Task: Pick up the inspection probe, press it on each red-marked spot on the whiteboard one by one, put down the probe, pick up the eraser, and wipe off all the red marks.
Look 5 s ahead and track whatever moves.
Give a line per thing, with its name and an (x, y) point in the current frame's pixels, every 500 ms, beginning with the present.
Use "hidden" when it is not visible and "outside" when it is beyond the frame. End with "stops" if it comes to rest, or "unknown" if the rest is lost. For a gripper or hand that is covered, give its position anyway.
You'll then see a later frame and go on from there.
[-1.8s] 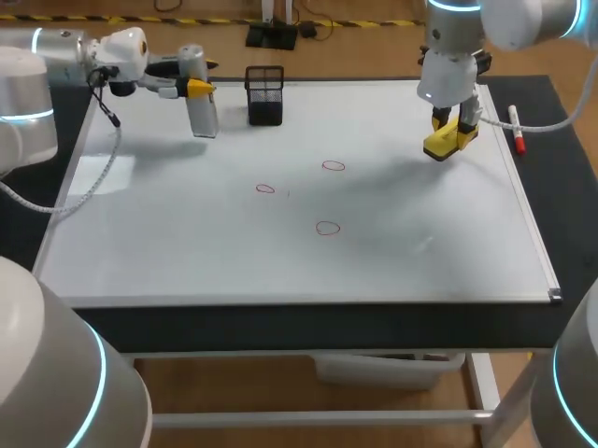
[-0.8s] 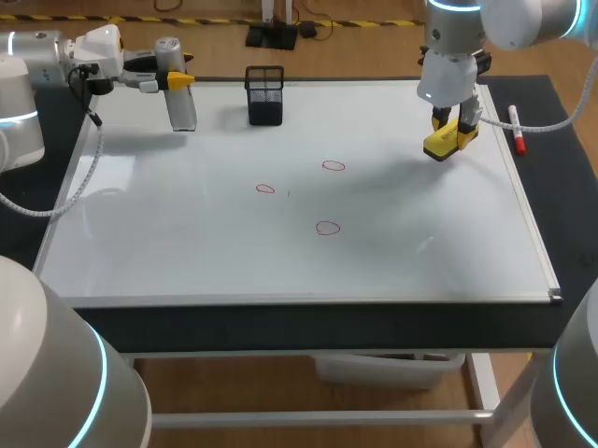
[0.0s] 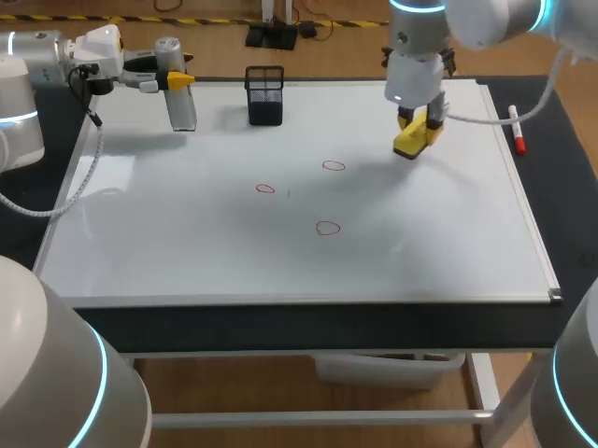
yellow whiteboard eraser: (418, 135) (364, 141) (316, 152) (291, 162) (267, 172) (252, 180) (254, 184) (263, 185) (277, 186) (288, 176) (310, 155)
robot's right gripper: (421, 135) (367, 139) (318, 152) (278, 164) (259, 176) (255, 181) (256, 185) (266, 185) (280, 186) (288, 179) (308, 154)

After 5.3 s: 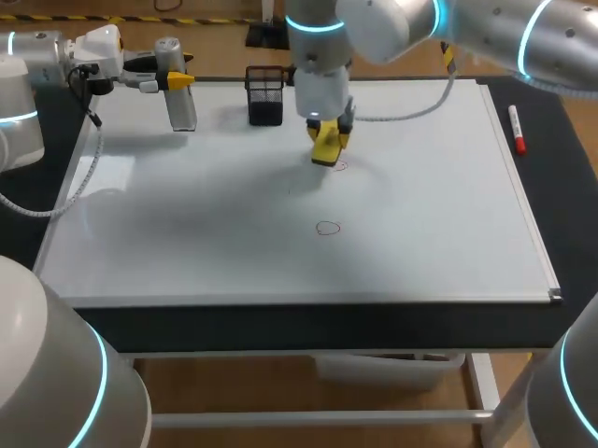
silver inspection probe: (176, 84) (176, 84) (176, 84) (176, 84) (176, 84) (181, 87) (205, 100) (238, 113) (270, 117) (300, 119) (324, 121)
yellow whiteboard eraser: (329, 142) (373, 135) (417, 128) (444, 127) (457, 128) stops
robot's left gripper: (186, 66) (186, 66) (186, 66) (186, 66) (186, 66) (188, 68) (215, 83) (252, 97) (283, 101) (318, 104) (340, 104)
robot's right gripper: (331, 141) (383, 131) (422, 127) (452, 127) (462, 129) stops

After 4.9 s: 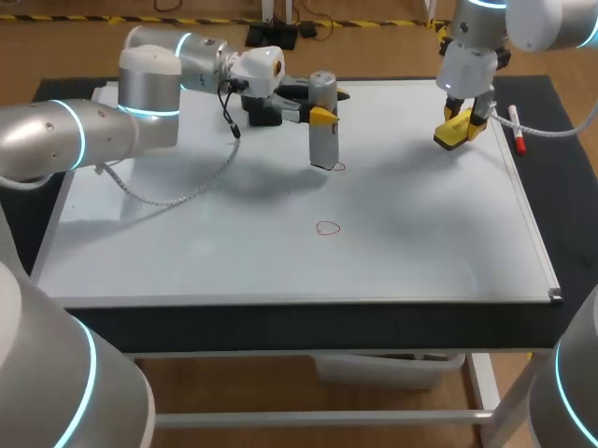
silver inspection probe: (323, 120) (328, 121) (333, 123) (334, 124) (332, 122) (326, 112) (309, 100) (256, 83) (216, 80) (210, 82) (203, 83)
yellow whiteboard eraser: (460, 129) (460, 129) (460, 129) (460, 129) (460, 129) (460, 129) (460, 129) (460, 129) (454, 130) (426, 133) (397, 137)
robot's left gripper: (338, 104) (345, 104) (348, 107) (348, 108) (349, 108) (348, 107) (323, 81) (267, 66) (223, 64) (209, 68) (209, 68)
robot's right gripper: (462, 129) (462, 129) (462, 129) (462, 129) (462, 129) (462, 129) (462, 129) (462, 129) (462, 129) (461, 128) (421, 130)

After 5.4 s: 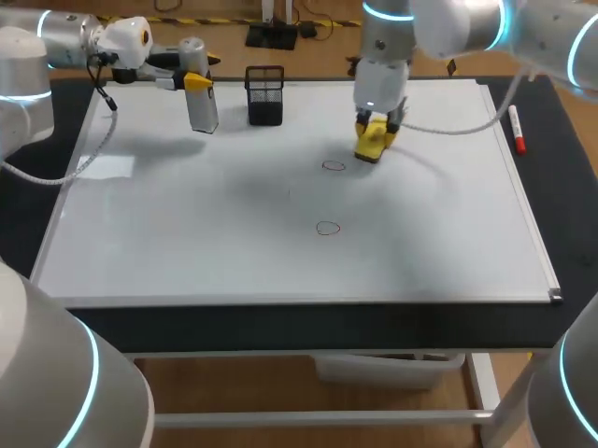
yellow whiteboard eraser: (375, 140) (355, 146) (335, 152) (321, 158) (329, 161) (346, 162) (361, 150) (377, 138) (404, 133) (440, 133) (454, 133)
robot's right gripper: (378, 139) (337, 148) (323, 154) (322, 158) (331, 161) (348, 165) (356, 163) (373, 137) (416, 131) (453, 133) (456, 133)

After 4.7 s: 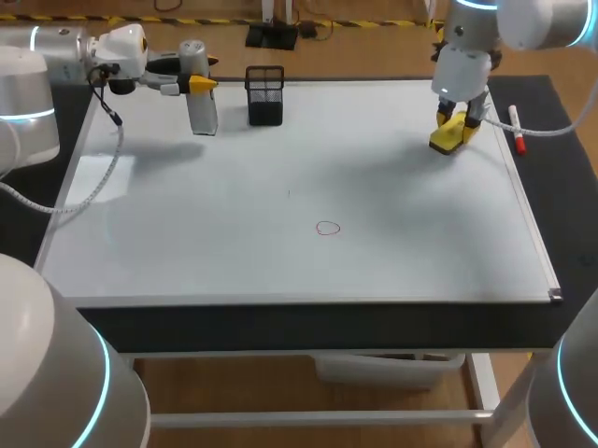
silver inspection probe: (198, 88) (198, 88) (219, 100) (251, 127) (286, 156) (311, 179) (320, 185) (324, 186) (326, 188) (326, 181) (326, 174)
robot's left gripper: (210, 69) (210, 69) (232, 84) (264, 111) (301, 143) (325, 166) (333, 173) (338, 176) (340, 177) stops

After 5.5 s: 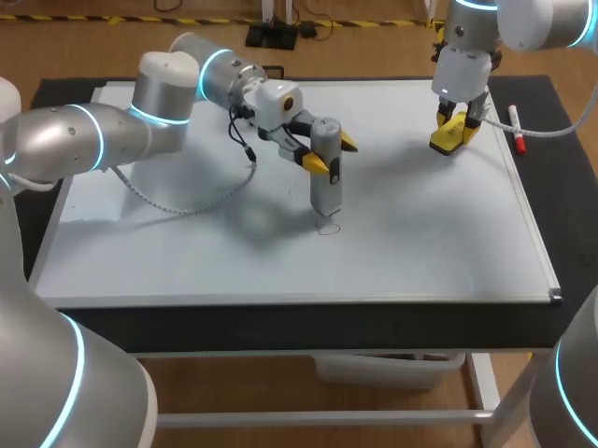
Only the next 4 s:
silver inspection probe: (326, 167) (284, 142) (243, 116) (204, 96) (189, 102) stops
yellow whiteboard eraser: (454, 133) (454, 133) (454, 133) (454, 133) (454, 133) (443, 137) (417, 153) (389, 170) (358, 187)
robot's left gripper: (340, 155) (300, 108) (249, 84) (214, 80) (200, 86) stops
robot's right gripper: (456, 133) (456, 133) (456, 133) (456, 133) (456, 133) (445, 138) (418, 153) (390, 171) (354, 192)

